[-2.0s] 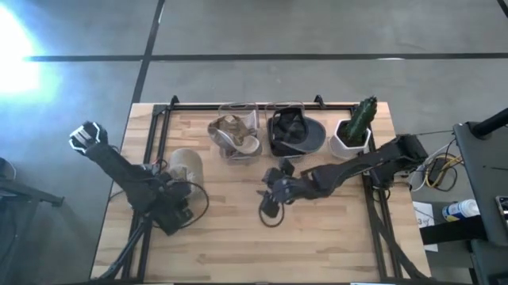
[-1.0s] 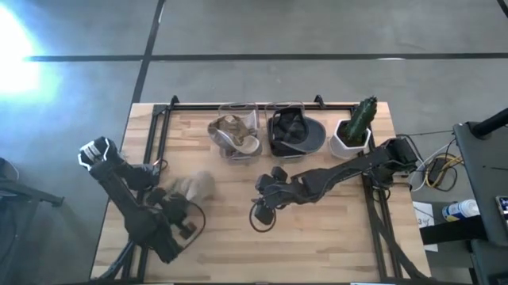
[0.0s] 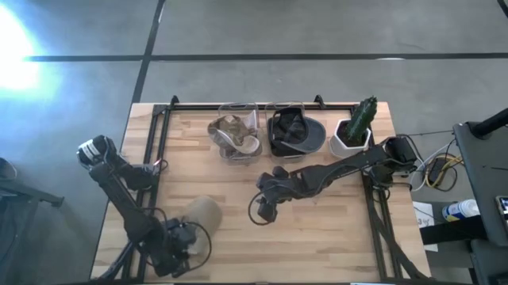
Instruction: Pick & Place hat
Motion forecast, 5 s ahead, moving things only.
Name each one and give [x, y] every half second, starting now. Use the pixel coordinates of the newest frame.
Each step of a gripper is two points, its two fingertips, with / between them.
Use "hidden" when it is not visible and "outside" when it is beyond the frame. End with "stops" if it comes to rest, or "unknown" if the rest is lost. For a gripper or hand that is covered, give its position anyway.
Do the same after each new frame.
khaki baseball cap: [200, 224] [198, 224] [209, 226] [215, 224] [221, 208] [228, 190] [236, 147] [232, 143] [229, 138] [225, 133] [225, 133]
beige cap with pale brim: [234, 135] [234, 135] [234, 135] [234, 135] [234, 135] [234, 135] [234, 135] [231, 137] [228, 139] stops
robot's left gripper: [189, 250]/[190, 258] [184, 217]/[192, 222] [206, 220]/[212, 225] [210, 215]/[215, 222] [217, 211]/[222, 218] [227, 215]/[230, 223] [203, 197]/[200, 207] [213, 196]/[215, 204] stops
robot's right gripper: [257, 201]/[260, 191] [249, 202]/[253, 194] [238, 214]/[243, 208] [236, 216]/[241, 211] [230, 217]/[234, 213] [231, 212]/[231, 212] [249, 159]/[249, 159] [248, 117]/[248, 117] [240, 143]/[240, 143] [230, 148]/[231, 143] [234, 159]/[235, 149]

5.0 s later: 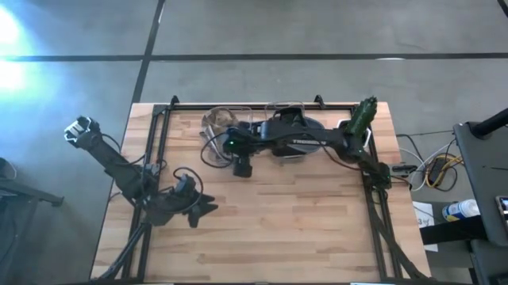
robot's left gripper: [214, 199]/[217, 205] [214, 201]/[216, 210] [228, 205]/[225, 215] [234, 190]/[230, 199] [225, 171]/[221, 179] [209, 169]/[205, 177] [206, 167]/[203, 175] [206, 171]/[203, 179] [198, 167]/[196, 178] [200, 160]/[200, 170] [200, 163]/[199, 173]
robot's right gripper: [234, 159]/[235, 149] [257, 170]/[260, 159] [303, 187]/[309, 179] [311, 188]/[313, 179] [324, 175]/[325, 165] [328, 168]/[329, 160] stops

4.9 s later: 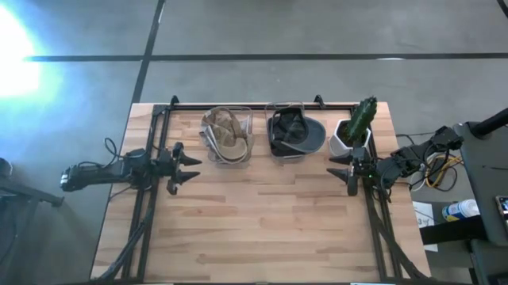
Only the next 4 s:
robot's right gripper: [327, 169]/[328, 160] [327, 169]/[328, 160] [327, 169]/[328, 160] [322, 178]/[320, 166] stops

